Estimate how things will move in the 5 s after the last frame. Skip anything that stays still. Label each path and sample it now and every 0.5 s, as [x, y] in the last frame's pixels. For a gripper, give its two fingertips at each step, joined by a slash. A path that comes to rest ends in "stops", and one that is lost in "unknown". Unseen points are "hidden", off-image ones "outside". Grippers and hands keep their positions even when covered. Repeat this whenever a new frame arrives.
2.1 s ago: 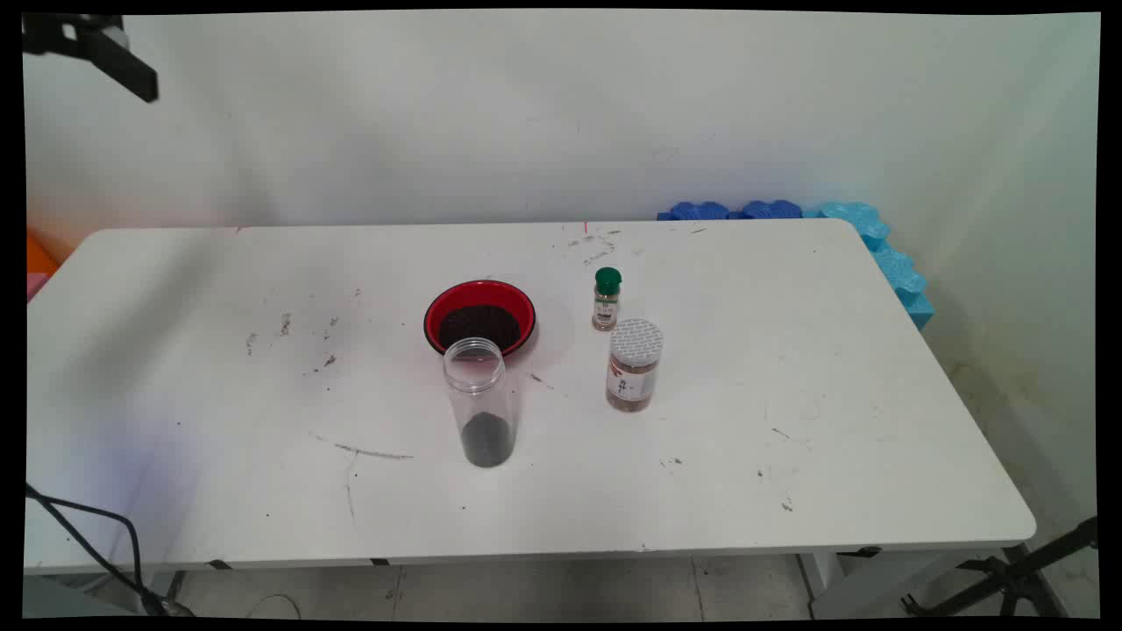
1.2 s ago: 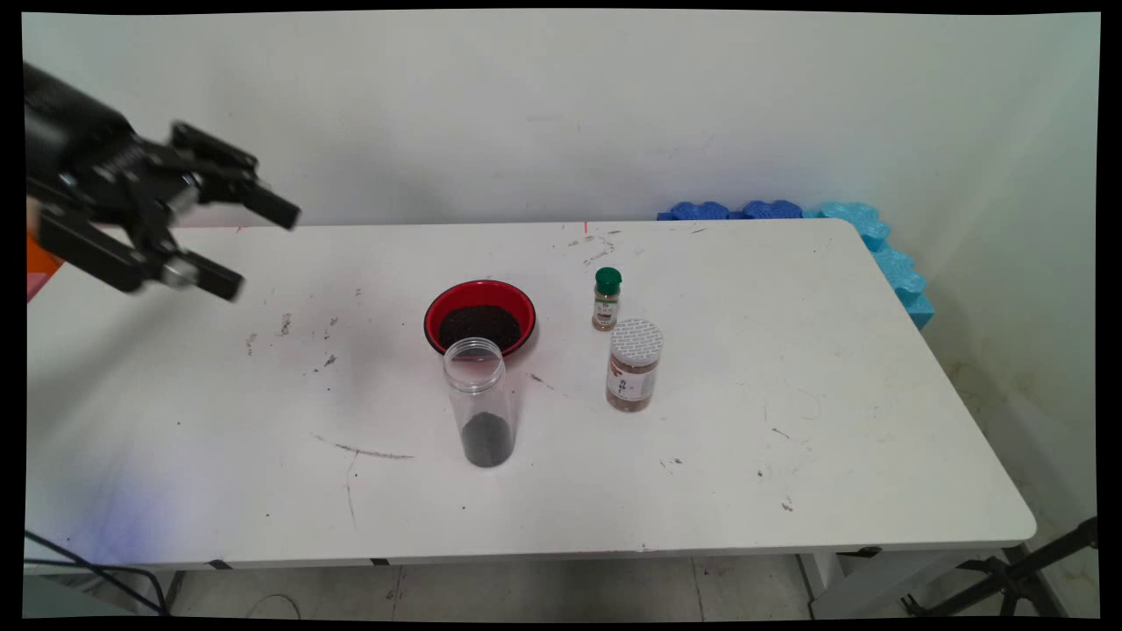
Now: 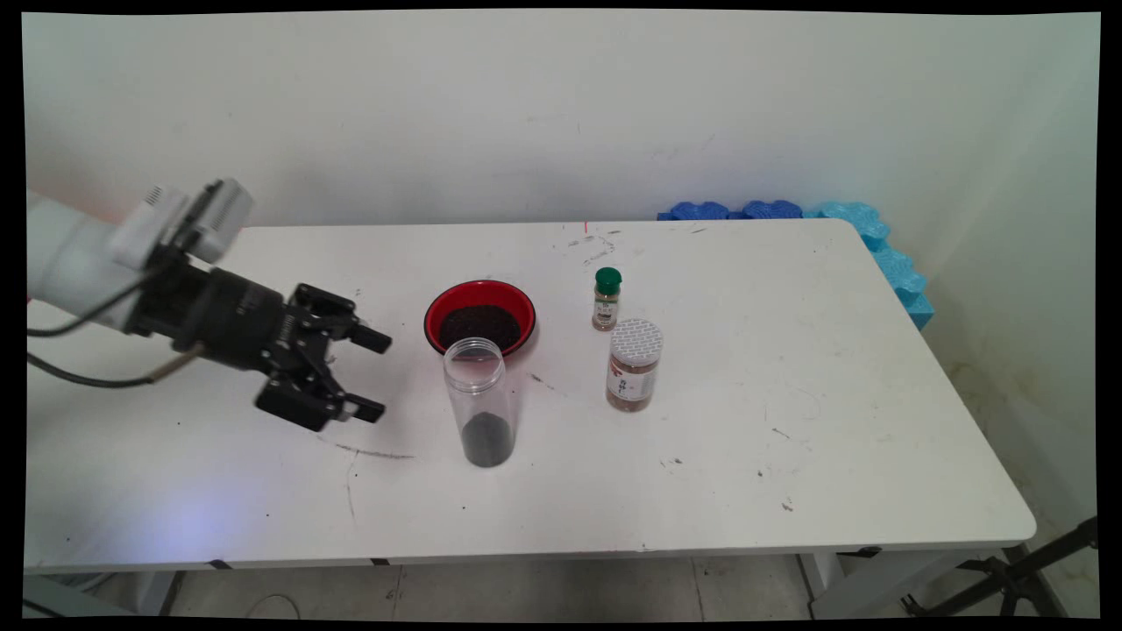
clear plastic jar: [480, 403] [480, 403] [480, 403] [482, 393] [485, 377] [488, 361] [482, 331] [475, 300] [478, 274] [484, 251] [487, 251]
black robot gripper: [382, 414]/[387, 345] [419, 420]/[422, 355] [455, 427]/[456, 364] [475, 419]/[474, 361] [484, 402]/[480, 348] [493, 386]/[486, 336] [487, 351]/[481, 313] [481, 311]/[476, 289] [485, 274]/[478, 272] [491, 238]/[470, 261] [492, 227]/[471, 262]

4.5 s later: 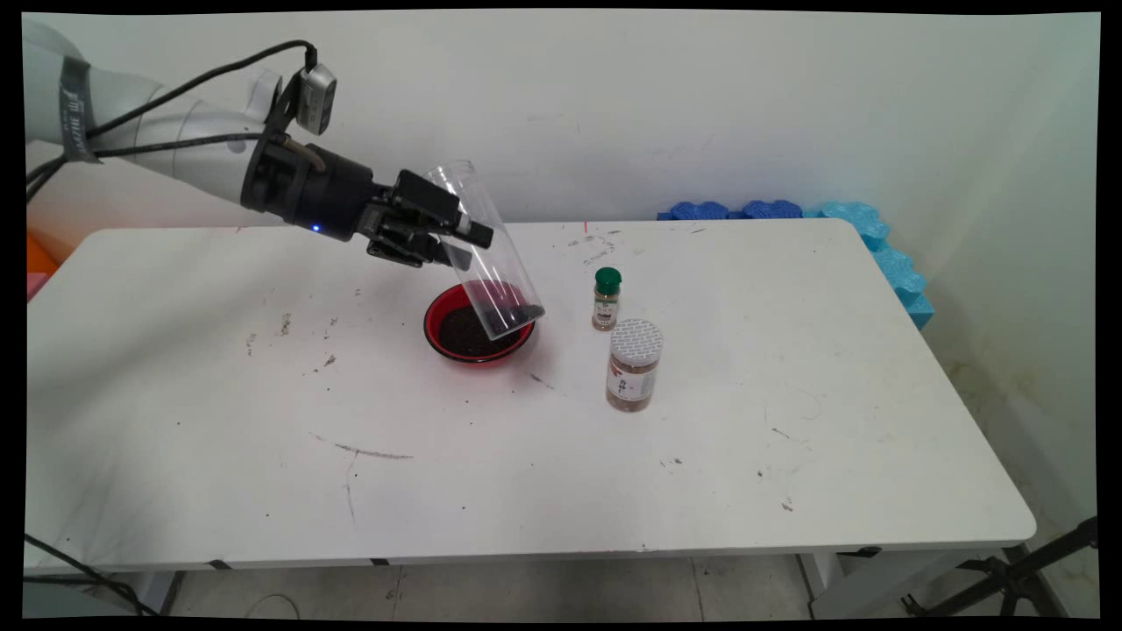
clear plastic jar: [484, 251] [487, 251] [490, 251] [495, 253] [504, 265] [516, 271] [525, 265] [532, 258] [535, 250] stops
black robot gripper: [491, 238]/[470, 261] [492, 228]/[470, 262] [493, 217]/[471, 262] [497, 212]/[474, 266] [508, 225]/[486, 280] [518, 233]/[498, 289] [524, 230]/[510, 287] [528, 226]/[519, 283] [529, 222]/[523, 275] stops

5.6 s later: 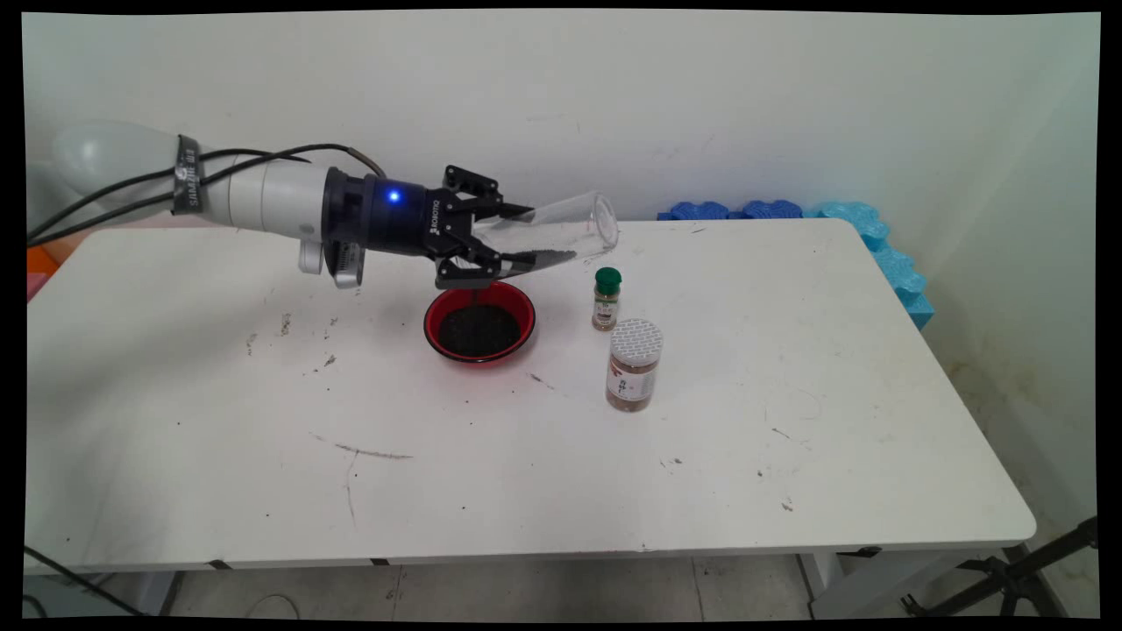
clear plastic jar: [545, 233] [547, 222] [548, 212] [549, 202] [549, 193] [549, 184] [548, 176] [545, 183] [541, 189] [538, 196] [535, 206]
black robot gripper: [533, 210]/[535, 259] [535, 202]/[538, 250] [536, 194]/[541, 241] [536, 186]/[543, 232] [534, 179]/[543, 223] [533, 171]/[542, 213] [533, 161]/[543, 204] [532, 163]/[537, 211] [532, 164]/[532, 219] [531, 165]/[527, 224] [533, 166]/[523, 223]

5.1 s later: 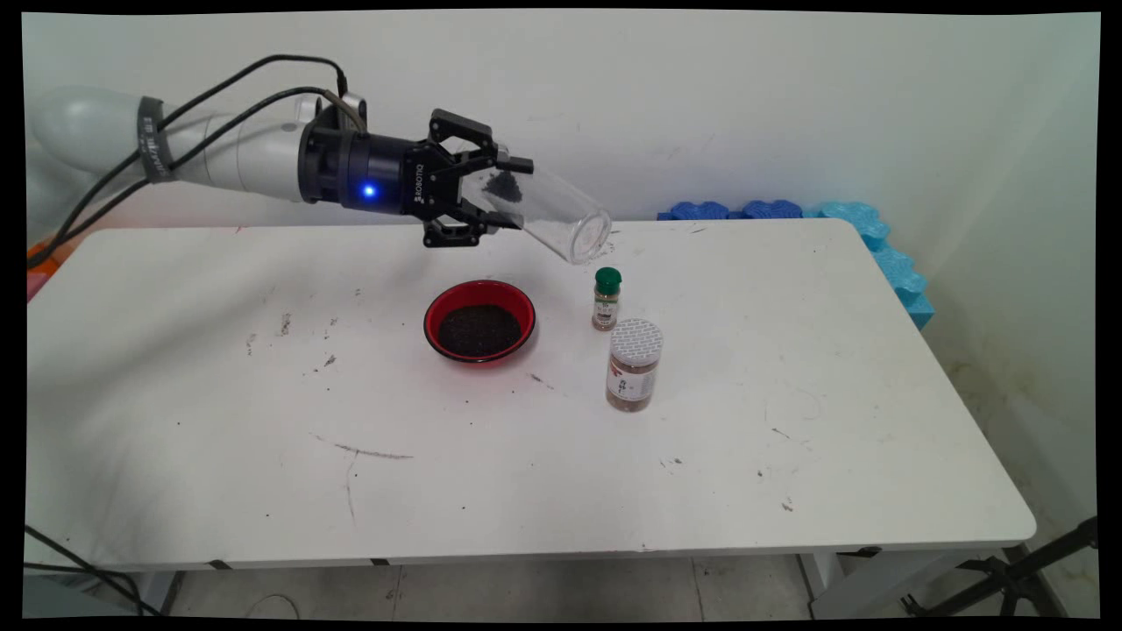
clear plastic jar: [535, 207] [530, 208] [521, 209] [515, 218] [505, 231] [473, 282] [456, 326] [461, 361] [470, 388] [477, 400] [480, 405]
black robot gripper: [533, 167]/[522, 223] [531, 186]/[518, 223] [526, 202]/[514, 221] [520, 221]/[513, 221] [507, 247]/[507, 224] [470, 306]/[479, 265] [451, 355]/[463, 304] [458, 390]/[467, 336] [468, 416]/[475, 362] [477, 428]/[481, 374] [482, 433]/[484, 380]

